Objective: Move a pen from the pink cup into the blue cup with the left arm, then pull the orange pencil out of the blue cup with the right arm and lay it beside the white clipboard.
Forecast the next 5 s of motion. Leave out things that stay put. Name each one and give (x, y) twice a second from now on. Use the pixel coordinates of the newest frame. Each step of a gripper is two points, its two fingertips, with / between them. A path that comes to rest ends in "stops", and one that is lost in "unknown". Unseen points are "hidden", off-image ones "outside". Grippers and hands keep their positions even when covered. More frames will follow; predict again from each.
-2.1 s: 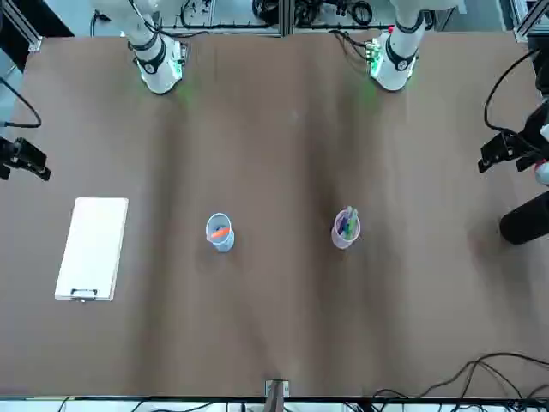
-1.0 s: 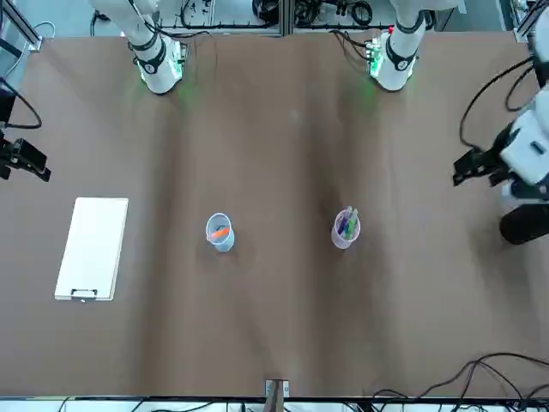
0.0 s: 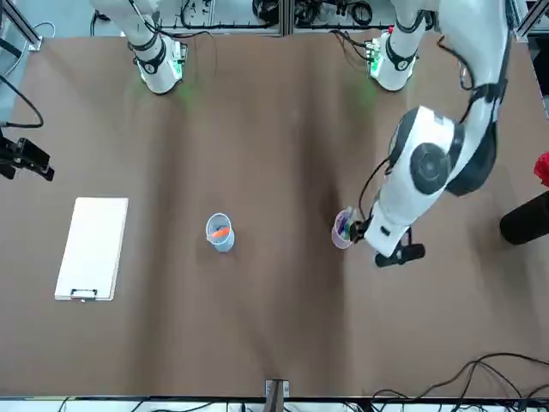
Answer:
right gripper: (351, 230)/(353, 239) (332, 228)/(335, 237) (324, 227)/(331, 235) (329, 226)/(338, 232) (337, 223)/(345, 227) (342, 220)/(349, 224) (344, 220)/(350, 223) (345, 220)/(349, 222) (345, 219)/(349, 222) (346, 213)/(350, 216) (337, 204)/(342, 207)

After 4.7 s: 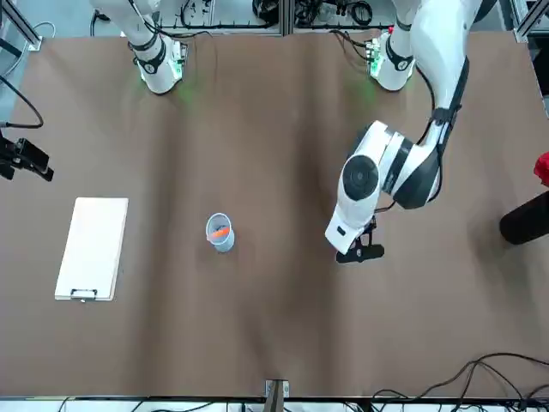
blue pen: hidden hidden hidden hidden (232, 215) (228, 219) (225, 227) (223, 233) stops
left gripper: (53, 173)/(51, 180) (53, 173)/(51, 180) (53, 173)/(51, 180) (53, 173)/(51, 180) (53, 173)/(51, 180) (53, 173)/(51, 180) (53, 173)/(51, 180) (52, 173)/(49, 180) (60, 178)/(58, 185) (115, 203)/(113, 210) (173, 232)/(172, 239)
right gripper: (347, 210)/(351, 213) (331, 200)/(335, 203) (298, 204)/(303, 208) (265, 209)/(270, 212) (232, 213)/(237, 216) (230, 216)/(234, 219) (226, 220)/(235, 220) (223, 221)/(236, 220) (241, 224)/(249, 231) (303, 227)/(311, 235) (376, 216)/(381, 225)

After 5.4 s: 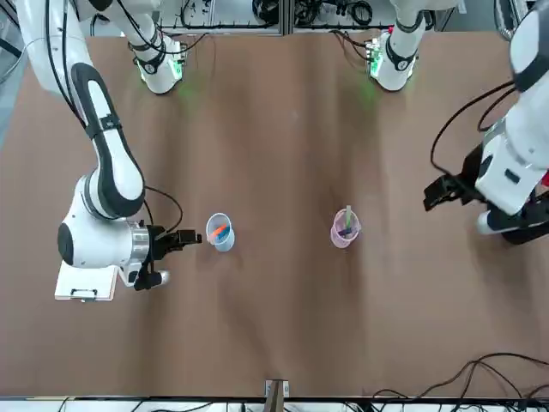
left gripper: (202, 236)/(202, 242) (211, 232)/(211, 238) (216, 231)/(217, 237) (215, 228)/(215, 235) (213, 229)/(213, 236) stops
right gripper: (425, 202)/(427, 210) (439, 173)/(442, 181) (446, 159)/(449, 167) stops

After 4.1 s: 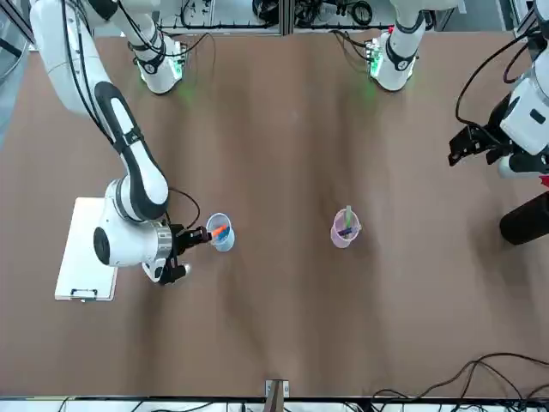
orange pencil: (217, 232) (216, 230) (216, 228) (214, 225) (206, 220) (193, 221) (159, 216) (137, 222) (132, 229) (134, 238) (136, 248)
left gripper: (211, 233)/(212, 239) (210, 232)/(211, 237) (209, 230)/(210, 235) (206, 227)/(208, 232) (197, 222)/(200, 228) (185, 222)/(186, 228) (151, 220)/(154, 226) (130, 228)/(133, 233) (126, 239)/(129, 244) (129, 251)/(132, 254) (132, 262)/(135, 264)
right gripper: (449, 157)/(451, 166) (449, 157)/(451, 166) (449, 157)/(451, 166) (449, 157)/(451, 166) (451, 157)/(454, 166) (461, 158)/(463, 166) stops

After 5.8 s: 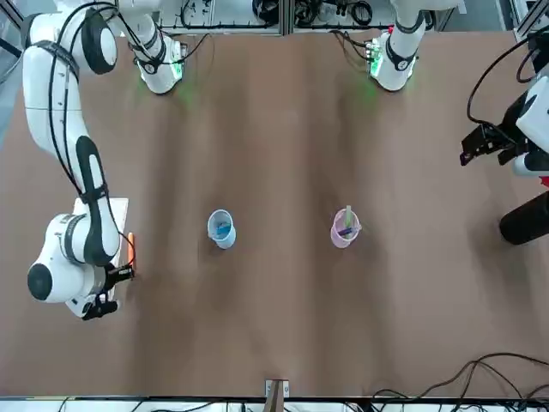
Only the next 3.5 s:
left gripper: (129, 270)/(134, 272) (107, 263)/(109, 267) (84, 256)/(84, 262) (65, 237)/(63, 244) (51, 200)/(47, 207) (48, 185)/(45, 193) (54, 185)/(51, 193) (57, 185)/(54, 193)
right gripper: (460, 157)/(462, 165) (459, 157)/(462, 165) (459, 157)/(462, 165) (460, 156)/(463, 163) (464, 152)/(466, 159) (465, 150)/(468, 157) stops

